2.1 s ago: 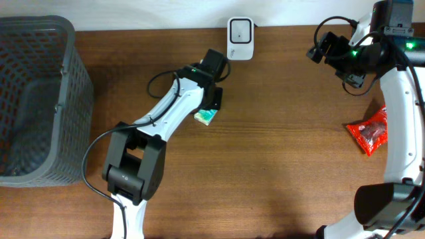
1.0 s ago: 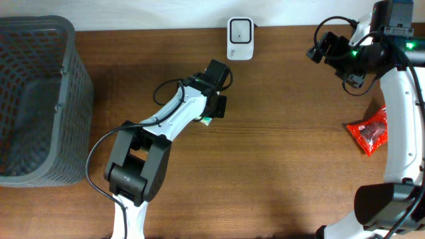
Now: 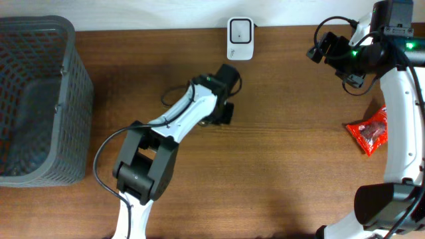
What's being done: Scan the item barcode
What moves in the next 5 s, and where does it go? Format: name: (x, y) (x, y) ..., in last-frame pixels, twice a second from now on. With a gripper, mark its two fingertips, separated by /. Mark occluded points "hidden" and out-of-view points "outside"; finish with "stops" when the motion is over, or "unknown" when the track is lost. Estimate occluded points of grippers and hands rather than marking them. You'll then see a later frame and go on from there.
small teal and white tissue pack: hidden (203, 110) (205, 111) (201, 105) hidden hidden hidden (213, 102) stops
robot's left gripper: (216, 119)/(216, 119) (168, 100)/(196, 97) (196, 115)/(207, 112) (198, 112)/(199, 112) (202, 100)/(203, 100) (209, 103)/(217, 107) (210, 93)/(224, 99) (143, 58)/(178, 58) (149, 80)/(181, 79) (169, 90)/(169, 90) (210, 99)/(210, 99)

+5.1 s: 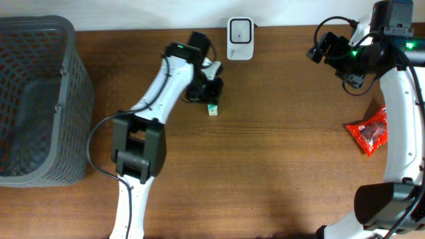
small teal and white tissue pack: (213, 102) (210, 104) (200, 102) (200, 102) (200, 102) (200, 102) (200, 102) (199, 102) (197, 103) (203, 102) (207, 102)
robot's left gripper: (219, 104)/(219, 104) (214, 106)/(214, 106) (187, 92)/(189, 92) (133, 90)/(165, 87) (135, 86)/(166, 83) stops
robot's right gripper: (308, 54)/(335, 72) (308, 54)/(335, 72) (308, 54)/(335, 72) (307, 50)/(332, 68) (239, 95)/(252, 98) (198, 100)/(210, 101) (204, 103)/(214, 105) (203, 105)/(207, 106) (202, 106)/(204, 106) (223, 91)/(223, 91) (203, 98)/(219, 95)

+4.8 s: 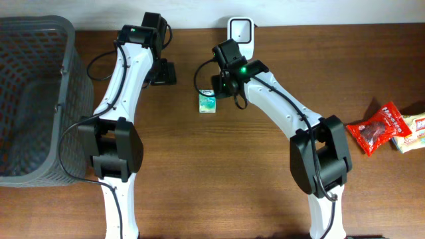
robot's right gripper: (216, 88)/(229, 85) (204, 106)/(215, 104) (220, 102)/(220, 102) (239, 32)/(239, 32) (268, 17)/(268, 17) (251, 26)/(251, 26) (284, 24)/(284, 24) (378, 61)/(378, 61) outside outside (313, 85)/(357, 89)

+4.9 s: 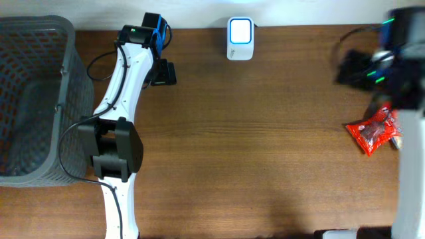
robot's right gripper: (344, 70)/(389, 82) (267, 123)/(307, 112) (268, 132)/(308, 121) (297, 142)/(335, 141) (300, 148)/(336, 144) (303, 142)/(339, 140) (301, 145)/(334, 145) stops

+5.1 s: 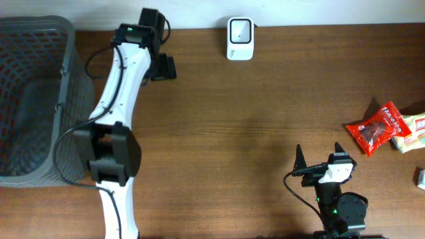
robot's left gripper: (135, 79)/(166, 75) (128, 50)/(165, 54) (131, 103)/(167, 119) (113, 134)/(152, 142) (107, 142)/(146, 146) (98, 154)/(134, 149) (96, 155)/(132, 149) (99, 155)/(134, 148) stops

